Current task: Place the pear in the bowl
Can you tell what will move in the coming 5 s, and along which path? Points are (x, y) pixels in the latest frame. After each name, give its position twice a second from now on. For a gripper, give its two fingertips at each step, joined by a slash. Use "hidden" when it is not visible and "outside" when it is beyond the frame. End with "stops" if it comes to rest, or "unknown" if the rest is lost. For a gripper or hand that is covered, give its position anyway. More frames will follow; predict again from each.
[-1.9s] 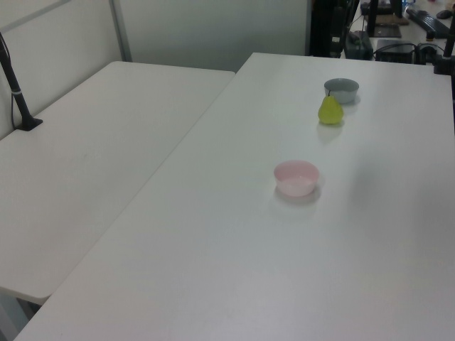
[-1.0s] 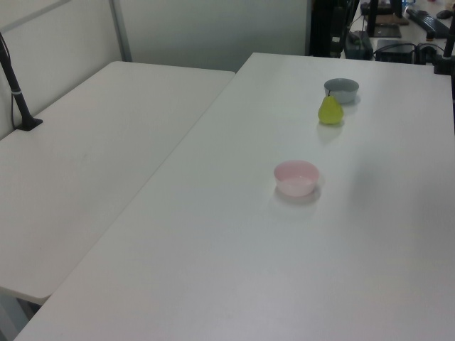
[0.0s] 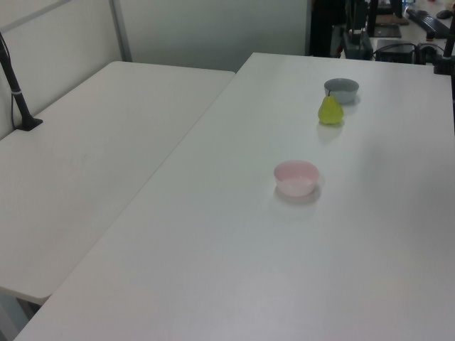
green pear: (331, 111) (331, 111) (331, 111) (331, 111) (331, 111) (331, 111) (336, 103) (353, 77) (357, 56) (342, 54) (334, 65)
gripper: (350, 30)/(355, 43) (356, 25)/(359, 38) (345, 57)/(344, 67) (339, 82)/(336, 93) (332, 98)/(330, 110) (333, 108)/(332, 117) (335, 103)/(334, 112) (355, 74)/(355, 81) (360, 53)/(358, 59) (345, 50)/(342, 55) (335, 64)/(334, 71)

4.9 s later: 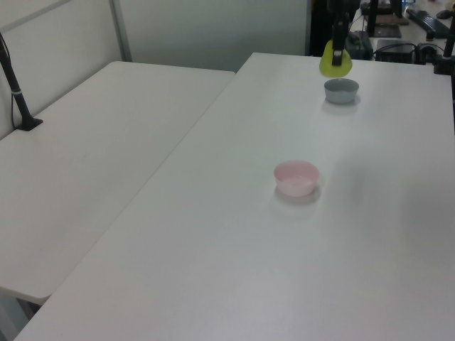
green pear: (336, 60) (323, 94) (309, 132) (298, 159) (296, 171) (298, 174) stops
gripper: (338, 59)/(336, 66) (323, 95)/(323, 103) (311, 127)/(312, 137) (298, 156)/(297, 168) (297, 168)/(297, 180) (297, 160)/(296, 178) (294, 144)/(289, 161) (326, 86)/(318, 100) (341, 54)/(330, 66) (347, 41)/(337, 52) (341, 37)/(333, 49)

